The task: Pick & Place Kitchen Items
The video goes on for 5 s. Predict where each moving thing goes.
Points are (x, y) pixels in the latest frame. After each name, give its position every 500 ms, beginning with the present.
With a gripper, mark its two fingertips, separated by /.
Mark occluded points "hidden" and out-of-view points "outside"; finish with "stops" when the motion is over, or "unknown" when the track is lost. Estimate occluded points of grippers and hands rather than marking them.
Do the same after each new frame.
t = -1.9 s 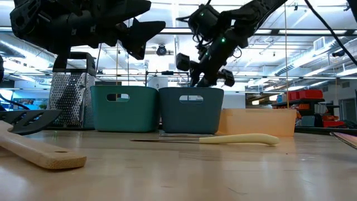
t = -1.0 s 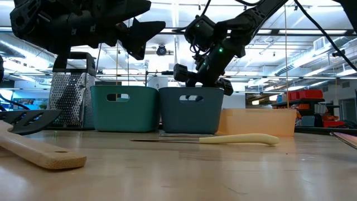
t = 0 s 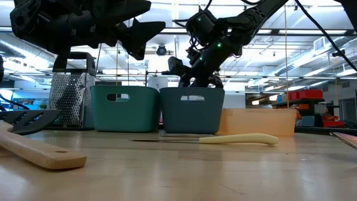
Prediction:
robot's left gripper: (164, 26)/(151, 7) (164, 29)/(151, 10) (164, 31)/(150, 13) (166, 38)/(155, 22) (164, 70)/(161, 62) (160, 96)/(160, 94) (165, 110)/(166, 109) (174, 119)/(175, 120) (177, 123)/(179, 124) stops
robot's right gripper: (177, 91)/(184, 94) (172, 70)/(178, 73) (173, 60)/(179, 64) (179, 53)/(185, 57) (194, 55)/(200, 58) (210, 63)/(215, 65) (220, 67)/(224, 68) (232, 84)/(237, 84) stops

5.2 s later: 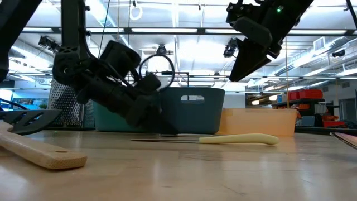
robot's left gripper: (177, 133)/(179, 134) (181, 139)/(183, 141) (182, 145)/(184, 146) (181, 149)/(182, 149) (182, 148)/(182, 149) (182, 148)/(183, 148) (183, 147)/(183, 148) (183, 147)/(183, 147) (184, 146)/(184, 146) (186, 144)/(186, 144) (187, 141)/(187, 140)
robot's right gripper: (231, 80)/(235, 80) (231, 79)/(235, 80) (232, 80)/(236, 80) (232, 80)/(236, 81) (231, 82)/(234, 82) (229, 89)/(232, 89) (230, 109)/(232, 107) (233, 121)/(234, 119) (238, 133)/(239, 131) (238, 135)/(238, 132) (238, 137)/(238, 135)

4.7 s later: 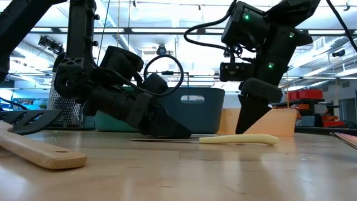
silver table knife: (215, 136) (215, 137) (215, 135) (218, 117) (216, 119) (216, 117) (221, 94) (228, 71) (221, 58) (213, 52) (206, 56)
robot's left gripper: (186, 143)/(186, 143) (188, 139)/(188, 138) (190, 133)/(190, 132) (193, 119)/(193, 118) (193, 122)/(193, 117) (194, 116)/(194, 112) (192, 120)/(193, 117) (192, 120)/(193, 117) (194, 117)/(194, 112) (197, 108)/(196, 102) (197, 106)/(196, 98)
robot's right gripper: (237, 135)/(237, 133) (238, 145)/(238, 142) (234, 144)/(234, 142) (232, 143)/(232, 142) (225, 136)/(225, 136) (225, 133)/(225, 133) (228, 111)/(228, 111) (235, 88)/(235, 88) (225, 73)/(225, 73) (207, 59)/(207, 59) (195, 63)/(195, 63)

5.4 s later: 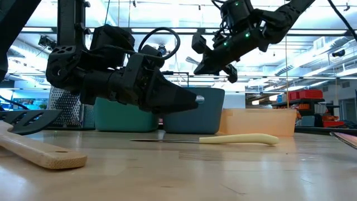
silver table knife: (204, 66) (206, 77) (208, 85) hidden hidden hidden hidden hidden hidden hidden hidden
robot's left gripper: (197, 106)/(196, 98) (197, 106)/(196, 99) (197, 106)/(196, 99) (197, 106)/(196, 99) (197, 106)/(196, 99) (197, 107)/(196, 99) (197, 107)/(196, 99) (197, 97)/(195, 90) (178, 63)/(174, 52) (167, 44)/(161, 31) (165, 46)/(159, 33)
robot's right gripper: (195, 73)/(195, 73) (195, 81)/(195, 81) (193, 84)/(194, 84) (192, 81)/(194, 83) (184, 75)/(186, 77) (185, 62)/(187, 64) (204, 38)/(204, 41) (225, 28)/(224, 32) (272, 13)/(270, 20) outside outside

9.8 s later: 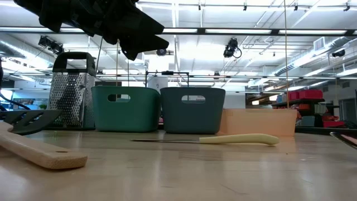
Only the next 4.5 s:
wooden-handled utensil: hidden hidden hidden hidden hidden hidden hidden hidden (347, 65) (325, 76)

